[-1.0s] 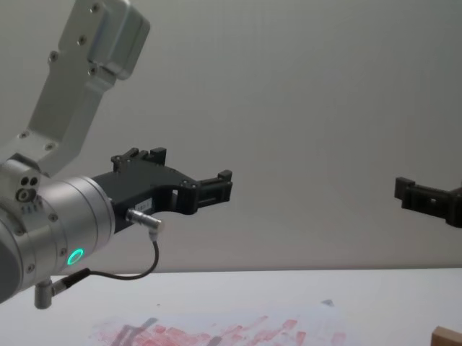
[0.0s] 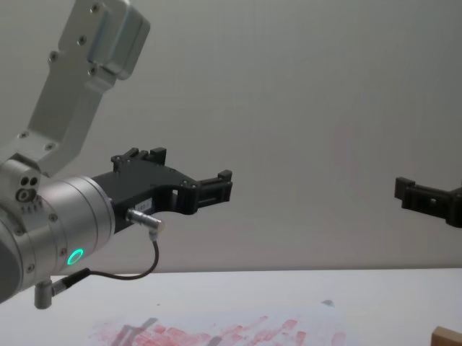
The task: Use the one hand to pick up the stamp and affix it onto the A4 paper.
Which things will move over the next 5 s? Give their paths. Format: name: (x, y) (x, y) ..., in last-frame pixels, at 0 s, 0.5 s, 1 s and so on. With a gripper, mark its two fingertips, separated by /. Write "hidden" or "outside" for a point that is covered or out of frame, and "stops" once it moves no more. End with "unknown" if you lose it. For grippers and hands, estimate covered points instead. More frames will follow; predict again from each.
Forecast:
wooden stamp: (449, 341) (449, 341) (449, 341) (449, 341) (449, 341) (449, 341) (449, 341) (449, 341) (453, 340) (443, 314) (392, 277)
robot's right gripper: (393, 192)/(457, 180) (402, 214)/outside (441, 273)/outside (446, 307)/outside (437, 333)/outside (422, 345)/outside outside outside/(457, 337) (433, 345)/(447, 341) (425, 315)/(439, 310) (370, 259)/(383, 254)

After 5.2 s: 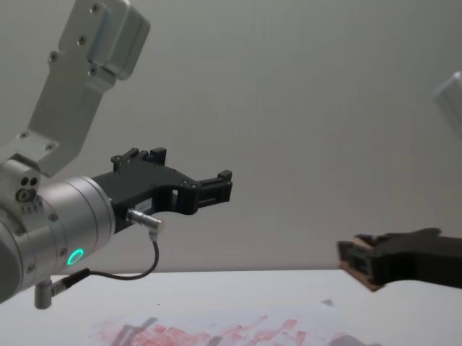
wooden stamp: (363, 264) (313, 301) (298, 338) (300, 332) (311, 275) (371, 242) (412, 273) (445, 316) (458, 339) stops
robot's right gripper: (341, 253)/(353, 248) (286, 297)/(297, 291) outside/(288, 340) (280, 343)/(290, 335) (290, 265)/(301, 259) (347, 224)/(360, 219) (419, 275)/(432, 271) (450, 317)/outside (446, 334)/(461, 327) (429, 345)/outside outside

